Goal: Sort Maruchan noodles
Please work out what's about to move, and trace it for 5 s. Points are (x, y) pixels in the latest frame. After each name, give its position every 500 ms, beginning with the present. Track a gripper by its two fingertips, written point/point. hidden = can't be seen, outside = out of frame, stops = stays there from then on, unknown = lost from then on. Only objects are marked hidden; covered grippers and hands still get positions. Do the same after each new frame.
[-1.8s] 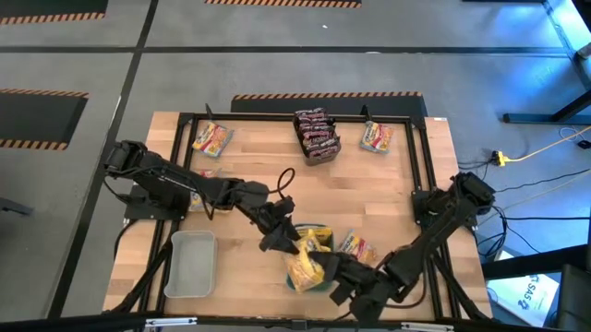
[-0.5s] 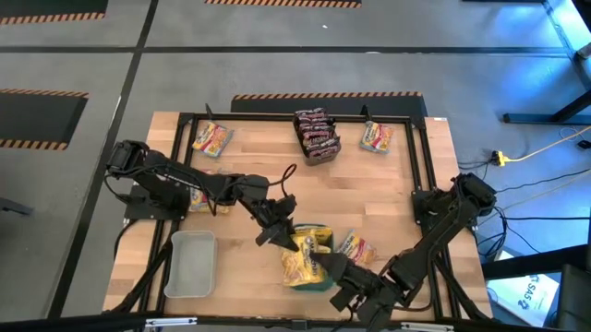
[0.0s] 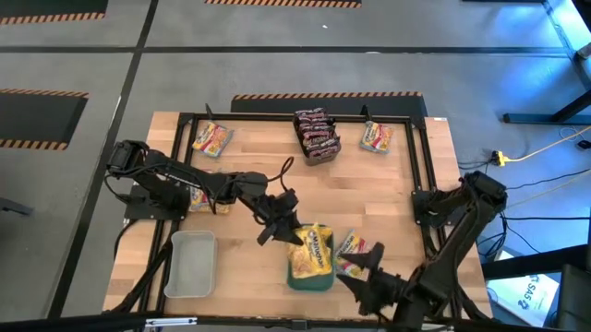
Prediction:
yellow noodle packet: (309, 251) (319, 237) (309, 247) (307, 243) (306, 246) (304, 252) (303, 259) (308, 258) stops
robot's left gripper: (307, 237)/(303, 243) (312, 226)/(311, 236) (300, 240)/(300, 250) (299, 230)/(301, 240) (300, 230)/(301, 240) (285, 236)/(284, 251) (261, 240)/(261, 254) stops
robot's right gripper: (336, 273)/(339, 256) (355, 258)/(362, 241) (343, 258)/(346, 240) (308, 248)/(310, 229) (304, 245)/(305, 235) (307, 246)/(307, 240) (306, 264)/(305, 258) (309, 268)/(308, 262) (311, 266)/(310, 260) (308, 264)/(308, 250) (314, 273)/(312, 258)

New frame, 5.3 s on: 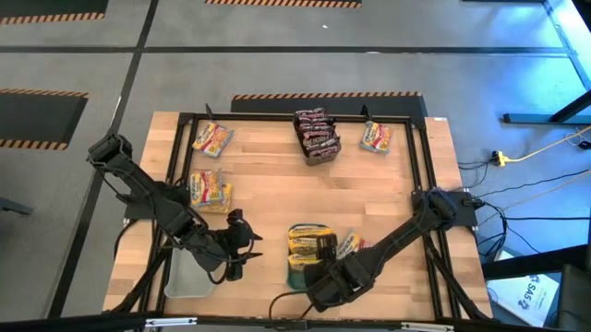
yellow noodle packet: (211, 198) (211, 198) hidden (211, 198) (211, 198) (211, 198) (211, 198) (211, 198) (211, 198) (215, 198) (234, 197)
robot's left gripper: (263, 240)/(263, 253) (269, 227)/(270, 241) (284, 210)/(282, 224) (276, 183)/(276, 195) (256, 147)/(260, 159) (241, 170)/(245, 180) (221, 189)/(225, 199) (210, 209)/(217, 217) (207, 170)/(216, 178) (209, 201)/(218, 208) (243, 199)/(249, 207)
robot's right gripper: (321, 273)/(319, 259) (335, 255)/(335, 244) (337, 237)/(338, 227) (327, 209)/(329, 200) (321, 201)/(323, 193) (322, 193)/(324, 184) (324, 173)/(326, 164) (326, 171)/(327, 162) (325, 174)/(326, 165) (322, 177)/(323, 168) (323, 180)/(323, 171)

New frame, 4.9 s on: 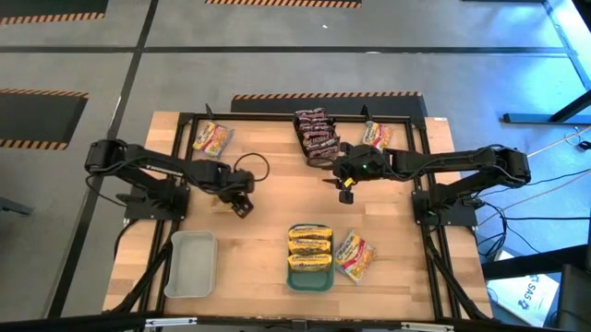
yellow noodle packet: (231, 197) (249, 196) (268, 194) (289, 192) (294, 189) (293, 187) (291, 186) (290, 185) (292, 183) stops
robot's left gripper: (235, 200)/(242, 207) (274, 192)/(277, 201) (250, 195)/(257, 202) (278, 192)/(282, 201) (280, 186)/(285, 195) stops
robot's right gripper: (323, 180)/(323, 171) (321, 177)/(322, 168) (311, 177)/(313, 169) (311, 184)/(313, 175) (318, 196)/(324, 181) (298, 192)/(307, 184) (295, 184)/(304, 179) (296, 184)/(305, 178) (298, 183)/(308, 178) (291, 188)/(298, 184) (294, 189)/(296, 186)

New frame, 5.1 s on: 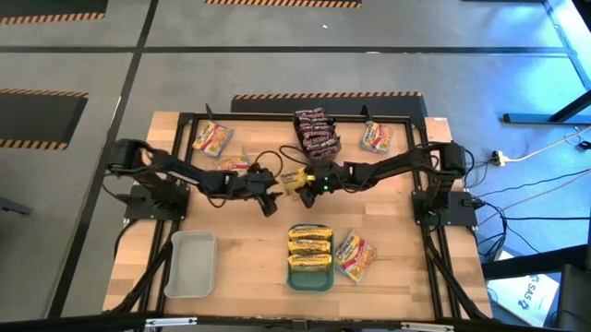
yellow noodle packet: (295, 181) (292, 192) (281, 192) (280, 193) (278, 194) (279, 193) (279, 192) (282, 193) (290, 210) (302, 250) (307, 274)
robot's left gripper: (279, 183)/(283, 193) (280, 178)/(283, 190) (282, 186)/(284, 199) (282, 190)/(282, 198) (274, 192)/(275, 201) (278, 187)/(278, 196) (278, 187)/(279, 195) (273, 188)/(274, 201) (267, 203)/(267, 216) (259, 225)/(259, 238) (257, 233)/(256, 246)
robot's right gripper: (296, 189)/(298, 186) (291, 199)/(292, 194) (283, 199)/(283, 194) (282, 197)/(282, 188) (298, 188)/(297, 171) (281, 197)/(281, 181) (280, 198)/(279, 187) (284, 194)/(284, 189) (301, 207)/(301, 201) (310, 255)/(310, 249) (315, 280)/(315, 273)

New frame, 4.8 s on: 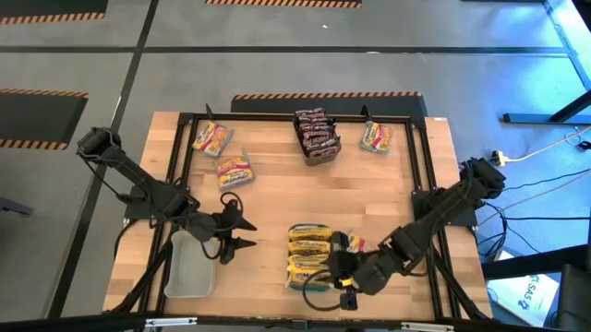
yellow and pink noodle packet: (235, 172) (235, 172) (235, 172) (235, 172) (235, 172) (235, 172) (235, 172) (240, 172) (261, 174) (268, 179) (267, 181)
robot's left gripper: (257, 230)/(257, 244) (256, 235)/(255, 249) (256, 234)/(256, 248) (256, 234)/(256, 248) (260, 228)/(260, 242) (268, 199)/(271, 213) (253, 169)/(261, 180) (233, 170)/(244, 176) (258, 176)/(266, 185) (270, 172)/(275, 183) (252, 160)/(259, 170)
robot's right gripper: (315, 277)/(315, 271) (311, 279)/(311, 273) (311, 277)/(312, 271) (312, 285)/(312, 267) (326, 266)/(326, 248) (340, 228)/(341, 214) (333, 203)/(335, 191) (330, 171)/(335, 161) (320, 175)/(324, 165) (305, 182)/(307, 172) (282, 188)/(283, 177)

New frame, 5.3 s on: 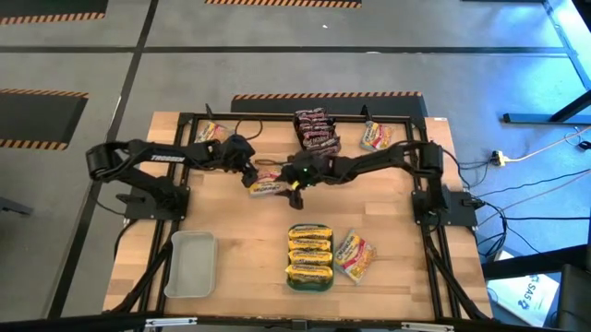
yellow and pink noodle packet: (266, 183) (266, 183) (265, 183) (265, 186) (265, 194) (268, 198) (268, 198) (266, 199) (264, 199) stops
robot's left gripper: (250, 162)/(258, 172) (250, 163)/(258, 173) (249, 161)/(257, 171) (250, 174)/(257, 183) (251, 194)/(256, 202) (254, 183)/(256, 196) (250, 189)/(251, 203) (251, 195)/(252, 209) (253, 196)/(253, 210) (253, 196)/(254, 210) (240, 197)/(241, 211)
robot's right gripper: (276, 194)/(276, 183) (274, 196)/(274, 184) (274, 202)/(271, 189) (275, 190)/(273, 179) (280, 183)/(279, 171) (286, 197)/(287, 187) (283, 204)/(287, 195) (274, 206)/(284, 198) (263, 205)/(271, 198) (262, 200)/(266, 195) (265, 200)/(267, 196)

